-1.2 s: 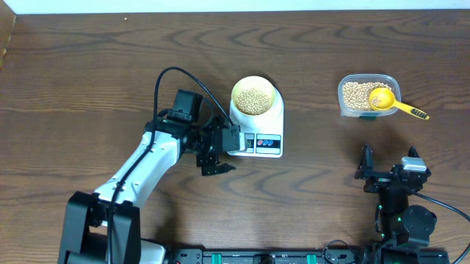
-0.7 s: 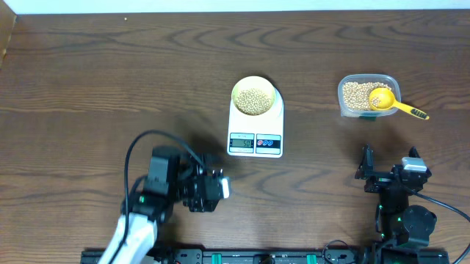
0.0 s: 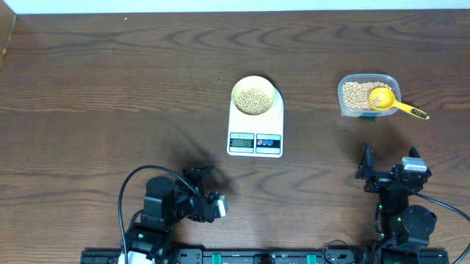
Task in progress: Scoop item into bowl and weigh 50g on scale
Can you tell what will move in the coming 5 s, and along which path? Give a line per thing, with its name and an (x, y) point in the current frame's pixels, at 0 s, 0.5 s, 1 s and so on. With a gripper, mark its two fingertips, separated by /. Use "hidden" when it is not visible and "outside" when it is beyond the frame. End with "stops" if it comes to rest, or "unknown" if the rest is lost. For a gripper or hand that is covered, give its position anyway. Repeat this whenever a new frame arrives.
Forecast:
robot's left gripper: (213, 168)/(220, 199) (193, 152)/(219, 178) (159, 144)/(196, 158) (153, 144)/(191, 155) stops

